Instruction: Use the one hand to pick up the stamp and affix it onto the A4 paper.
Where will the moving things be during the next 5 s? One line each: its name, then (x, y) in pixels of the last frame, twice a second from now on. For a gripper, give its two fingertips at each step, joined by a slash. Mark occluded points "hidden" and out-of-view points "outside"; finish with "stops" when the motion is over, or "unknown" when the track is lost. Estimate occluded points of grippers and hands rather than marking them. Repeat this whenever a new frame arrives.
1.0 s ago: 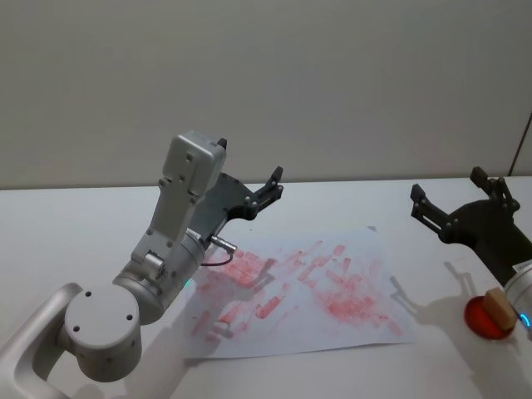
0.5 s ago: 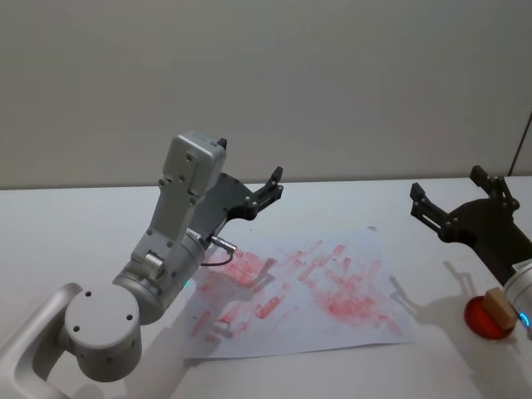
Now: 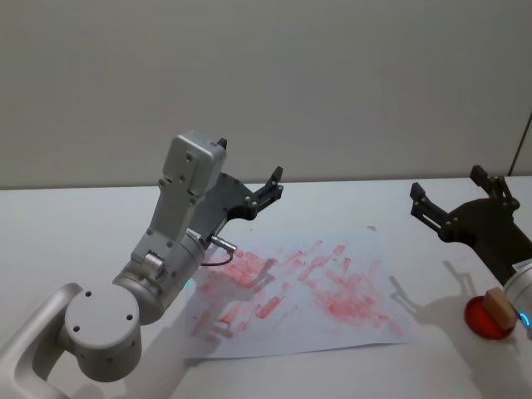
wooden stamp: (500, 309) (500, 309) (500, 309) (500, 309) (500, 309) (501, 309) (502, 310) (500, 314) (498, 314) (486, 288) (440, 249)
robot's right gripper: (415, 190)/(471, 173) (416, 191)/(473, 174) (441, 205)/(499, 189) (465, 254)/(524, 239) (479, 299)/outside (477, 315)/outside (469, 316)/(518, 301) (476, 313)/(502, 304) (483, 312)/(495, 308) (472, 281)/(484, 277) (422, 239)/(433, 233)

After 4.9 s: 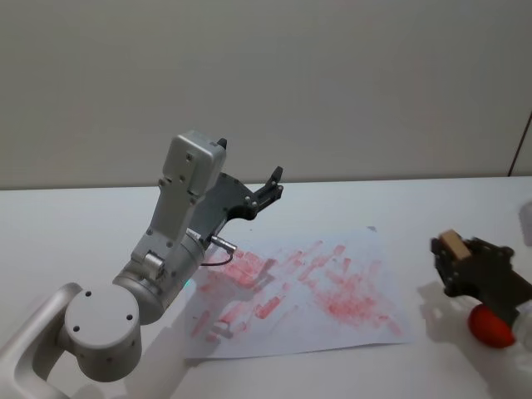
wooden stamp: (453, 250) (390, 242) (364, 272) (357, 286) (357, 287) (361, 246) (409, 208) (468, 238) (495, 273) (502, 295) (501, 306)
robot's right gripper: (437, 246)/(448, 241) (374, 238)/(384, 232) (345, 269)/(354, 262) (343, 287)/(352, 280) (343, 289)/(352, 283) (343, 248)/(353, 242) (388, 195)/(399, 190) (454, 234)/(466, 230) (483, 273)/(495, 270) (485, 294)/(497, 290) (486, 303)/(499, 298)

